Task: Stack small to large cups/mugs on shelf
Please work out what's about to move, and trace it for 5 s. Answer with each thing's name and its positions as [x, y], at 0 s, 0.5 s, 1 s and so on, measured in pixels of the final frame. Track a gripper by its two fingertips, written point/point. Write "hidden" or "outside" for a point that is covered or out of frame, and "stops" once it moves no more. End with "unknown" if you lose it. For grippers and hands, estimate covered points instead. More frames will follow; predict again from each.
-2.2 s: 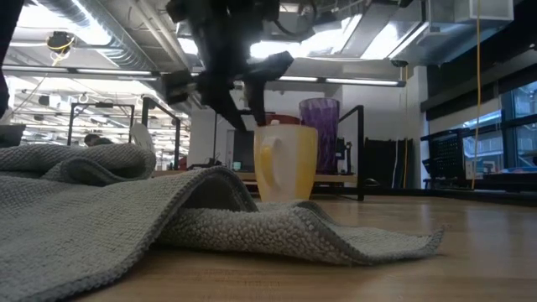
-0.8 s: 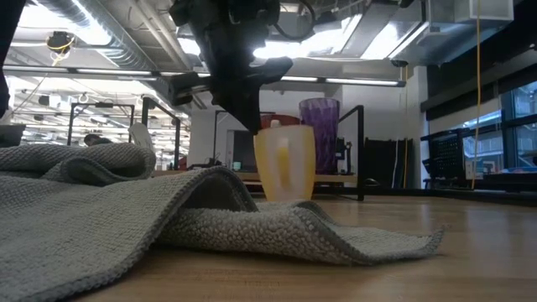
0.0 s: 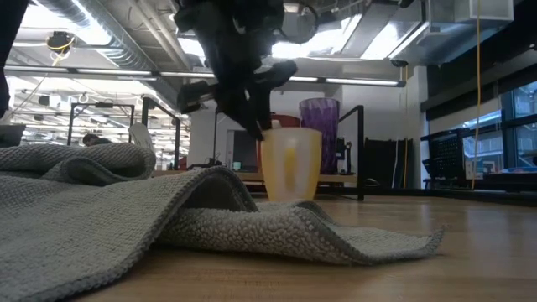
yellow and white mug: [291, 164] [292, 164] [284, 142] [252, 115] [225, 111] [223, 131] [226, 137] [227, 143] stops
robot's left gripper: [267, 136]/[260, 139] [271, 144]/[263, 147] [263, 141]/[262, 141] [230, 86]/[229, 86] [206, 81]/[205, 81] [212, 115]/[211, 115] [211, 120]/[210, 120] [214, 127]/[213, 127] [216, 127]/[212, 127] [215, 126]/[211, 127] [220, 106]/[217, 106]
robot's right gripper: outside/[405, 8] outside/[408, 7] outside/[408, 7] outside/[407, 7] outside/[410, 5] outside/[416, 3] stops

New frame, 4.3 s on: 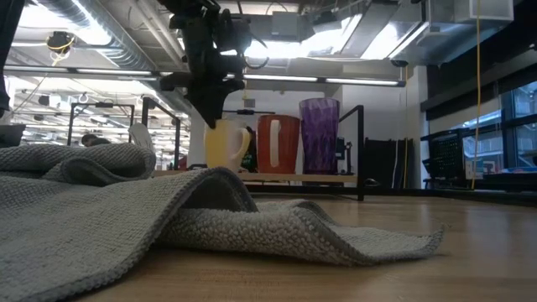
robot's left gripper: [216, 127]/[212, 127] [225, 114]/[221, 114] [200, 112]/[200, 112] [194, 127]/[195, 126] [208, 131]/[210, 130] [214, 129]/[216, 128] [207, 130]/[209, 129] [210, 130]/[211, 129] [207, 110]/[209, 108] [192, 111]/[194, 109] [186, 97]/[189, 93]
robot's right gripper: outside/[417, 3] outside/[417, 3] outside/[417, 3] outside/[413, 2] [318, 10]/[332, 21] [270, 36]/[282, 46] [278, 45]/[290, 54] [281, 48]/[293, 56] [286, 43]/[298, 50] [267, 41]/[271, 45] [248, 93]/[248, 93]

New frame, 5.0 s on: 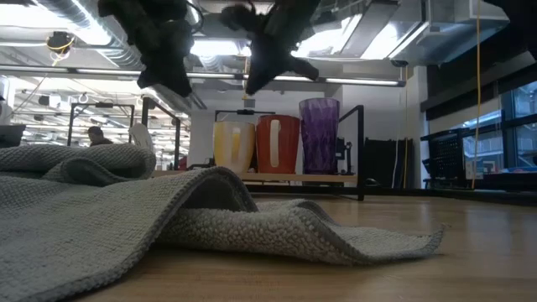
robot's left gripper: [186, 97]/[189, 93] [193, 86]/[195, 83] [192, 80]/[193, 78] [196, 77]/[198, 75] [194, 87]/[195, 86] [196, 89]/[197, 87] [196, 89]/[197, 88] [168, 84]/[168, 81] [57, 59]/[51, 54] outside outside
robot's right gripper: [248, 93]/[248, 93] [239, 107]/[239, 107] [237, 123]/[237, 123] [240, 135]/[240, 135] [243, 135]/[244, 135] [239, 134]/[239, 134] [238, 133]/[238, 133] [236, 92]/[239, 94] [240, 33]/[249, 43] outside outside

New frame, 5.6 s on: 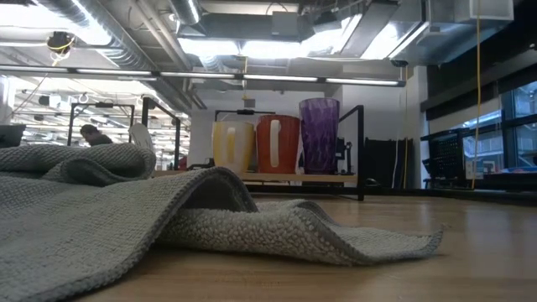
pale lime green mug: hidden hidden hidden hidden hidden hidden hidden hidden hidden [127, 60] [179, 89]
robot's left gripper: outside outside outside outside outside outside outside outside [27, 53]/[27, 53] [139, 58]/[139, 58] [171, 77]/[171, 77]
robot's right gripper: outside outside outside/[294, 2] [287, 7]/[301, 20] [292, 14]/[307, 27] [297, 17]/[311, 30] [300, 19]/[315, 31] [301, 19]/[315, 31] [305, 22]/[320, 34] stops

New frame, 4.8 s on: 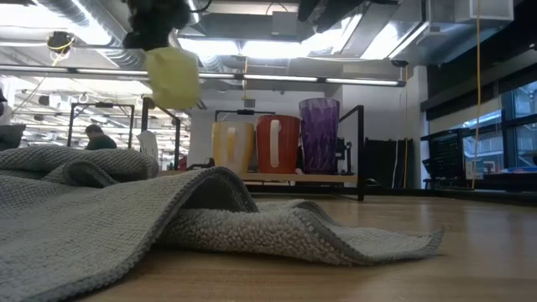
pale lime green mug: [173, 78] [188, 106] [186, 118] [184, 130] [182, 140] [184, 142] [186, 143] stops
robot's left gripper: [166, 68]/[166, 68] [184, 94]/[184, 94] [181, 113]/[181, 113] [185, 113]/[185, 113] [179, 128]/[179, 128] [182, 128]/[182, 128] [180, 128]/[181, 128] [180, 128]/[182, 128] [180, 121]/[182, 120] [179, 83]/[179, 82] [157, 92]/[157, 92]
robot's right gripper: [302, 23]/[319, 34] [301, 23]/[320, 35] [302, 25]/[321, 35] [303, 26]/[322, 36] [311, 30]/[330, 39] [316, 33]/[335, 40] stops

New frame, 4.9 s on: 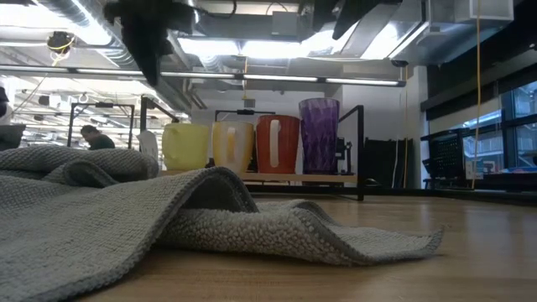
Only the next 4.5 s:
robot's left gripper: [153, 86]/[153, 86] [142, 122]/[142, 122] [155, 122]/[155, 122] [161, 127]/[161, 127] [165, 130]/[165, 130] [167, 130]/[167, 130] [180, 92]/[180, 92] outside outside outside
robot's right gripper: [317, 33]/[335, 40] [319, 35]/[337, 41] [324, 40]/[341, 45] [324, 40]/[341, 45] [327, 41]/[344, 46] [330, 42]/[347, 47] [327, 35]/[344, 41] outside outside outside

